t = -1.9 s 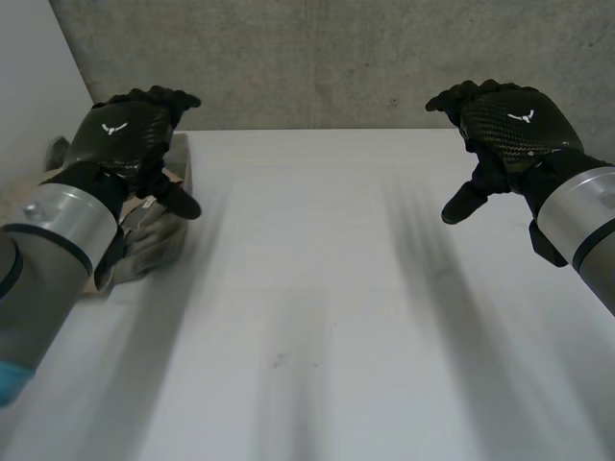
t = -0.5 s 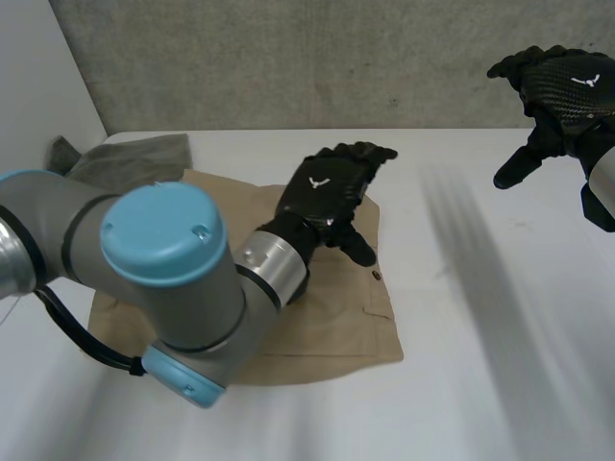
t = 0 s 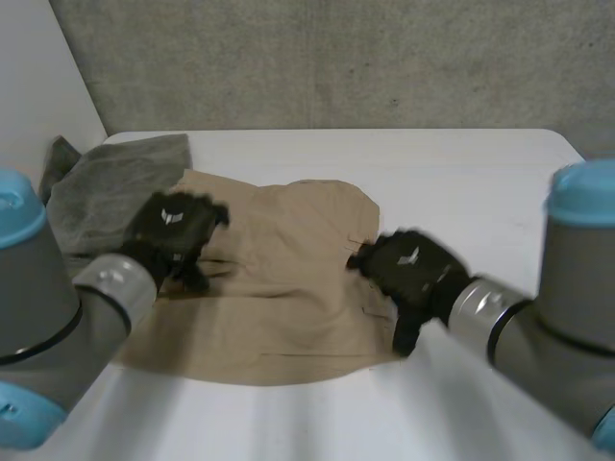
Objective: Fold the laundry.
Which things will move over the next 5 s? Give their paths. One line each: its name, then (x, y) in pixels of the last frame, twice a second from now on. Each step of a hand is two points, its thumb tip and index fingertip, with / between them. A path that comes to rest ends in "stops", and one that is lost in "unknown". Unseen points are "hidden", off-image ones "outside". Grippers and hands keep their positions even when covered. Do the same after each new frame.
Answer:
tan shorts: (254, 280) (255, 278) (255, 273) (274, 223) (313, 227) (326, 233) (331, 235) (335, 276) (337, 305) stops
left black robot hand: (203, 288)/(226, 217) (146, 350)/(176, 271) (133, 346)/(158, 293) (123, 224)/(138, 174) (195, 156)/(204, 113) (216, 204)/(226, 162) (219, 276)/(231, 233) (225, 316)/(252, 241) (249, 275)/(279, 211) (258, 244)/(278, 211) (223, 251)/(241, 217)
right black robot hand: (402, 352)/(350, 264) (386, 371)/(347, 301) (380, 347)/(347, 297) (443, 218)/(401, 162) (449, 170)/(410, 124) (452, 212)/(414, 170) (459, 269)/(419, 230) (493, 330)/(443, 288) (512, 363)/(456, 319) (511, 376)/(454, 330) (507, 372)/(450, 324)

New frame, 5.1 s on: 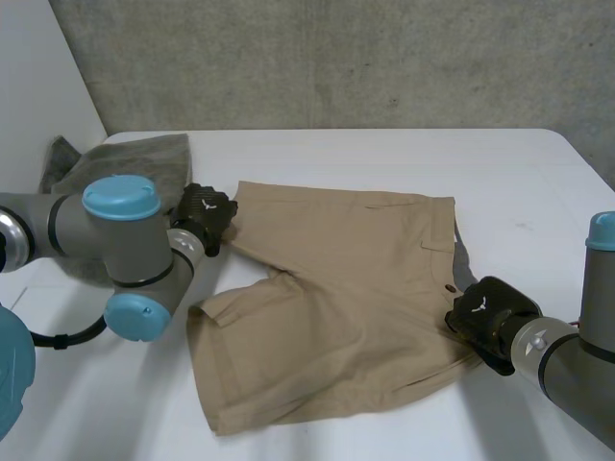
tan shorts: (332, 303) (331, 301) (332, 301) (345, 300) (372, 280) (367, 266) (366, 260) (377, 265) (413, 279) (392, 284) (371, 288)
left black robot hand: (214, 253)/(233, 217) (212, 265)/(238, 199) (228, 432)/(268, 345) (222, 396)/(260, 328) (257, 245)/(278, 187) (264, 221)/(283, 135) (269, 257)/(283, 161) (274, 273)/(286, 177) (276, 267)/(287, 170) (293, 294)/(307, 206) (310, 322)/(327, 242)
right black robot hand: (505, 371)/(450, 323) (497, 350)/(447, 301) (492, 340)/(445, 286) (520, 353)/(464, 302) (503, 270)/(463, 225) (494, 234)/(469, 167) (494, 304)/(468, 233) (503, 284)/(484, 240) (512, 237)/(485, 193) (470, 270)/(442, 216) (429, 302)/(400, 239)

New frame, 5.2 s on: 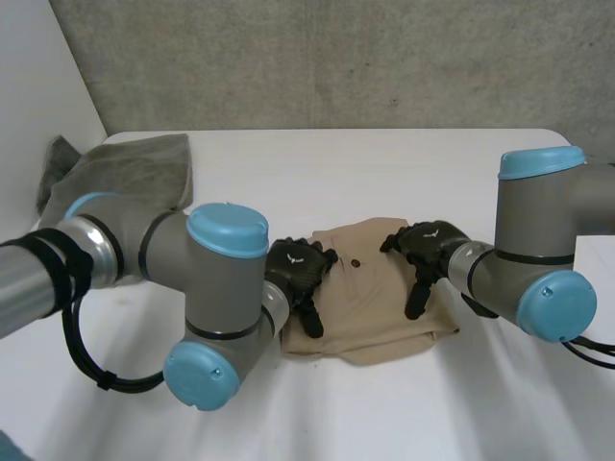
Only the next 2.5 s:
tan shorts: (362, 290) (362, 290) (362, 290) (358, 287) (356, 285) (366, 271)
left black robot hand: (316, 333)/(334, 256) (319, 278)/(360, 182) (326, 265)/(385, 155) (325, 268)/(384, 158) (326, 270)/(385, 160) (325, 275)/(383, 167)
right black robot hand: (412, 315)/(383, 249) (419, 297)/(399, 225) (414, 332)/(404, 268) (406, 313)/(398, 266) (414, 339)/(396, 268) (424, 279)/(411, 249)

